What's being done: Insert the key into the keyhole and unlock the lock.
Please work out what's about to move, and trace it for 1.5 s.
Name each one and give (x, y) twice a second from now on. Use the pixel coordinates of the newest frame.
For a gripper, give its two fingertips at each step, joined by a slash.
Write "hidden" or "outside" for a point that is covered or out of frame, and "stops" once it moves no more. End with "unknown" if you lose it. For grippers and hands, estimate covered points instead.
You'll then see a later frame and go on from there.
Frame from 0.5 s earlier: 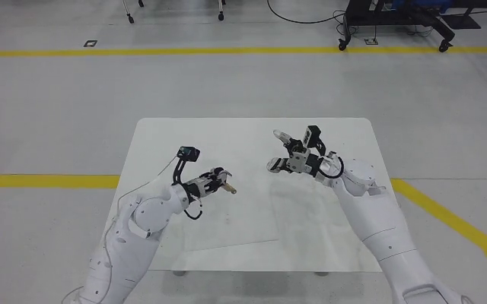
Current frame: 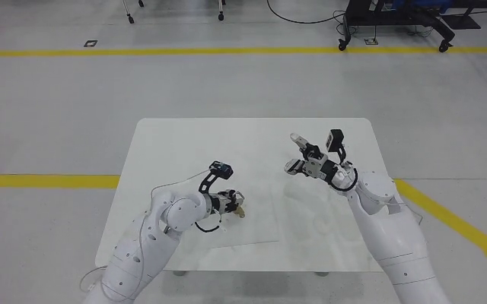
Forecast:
robot's left gripper: (235, 198)/(244, 203) (210, 173)/(242, 187) (192, 156)/(224, 168) (192, 156)/(224, 168)
robot's right gripper: (293, 133)/(287, 165) (299, 132)/(291, 161) (306, 134)/(295, 160) (306, 134)/(295, 160)

